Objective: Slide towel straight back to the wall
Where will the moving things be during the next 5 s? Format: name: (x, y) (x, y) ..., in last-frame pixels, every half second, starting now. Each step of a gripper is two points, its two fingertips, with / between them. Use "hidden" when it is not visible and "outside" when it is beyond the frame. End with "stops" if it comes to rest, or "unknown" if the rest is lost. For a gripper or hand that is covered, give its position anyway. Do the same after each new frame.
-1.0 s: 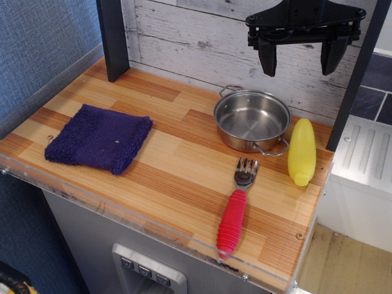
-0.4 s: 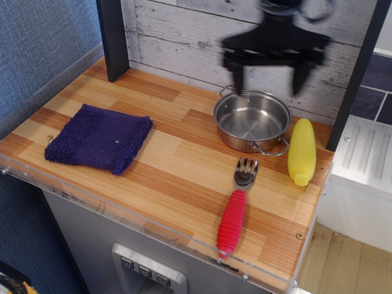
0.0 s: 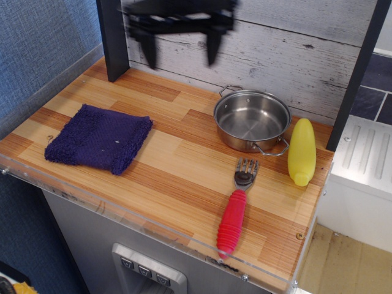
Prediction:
dark purple towel: (99, 138) (99, 138) (99, 138) (99, 138) (99, 138) (104, 132) (126, 115) (159, 103) (167, 100) stops
black robot gripper: (153, 69)/(211, 66) (87, 77)/(140, 72) (47, 107)/(95, 102) (57, 133)/(103, 130) (66, 148)/(111, 146) (73, 140)/(116, 140) (96, 122)/(138, 122) (130, 108)/(170, 109) (137, 104)/(177, 105) (141, 83)/(182, 82) (133, 55)/(176, 51)

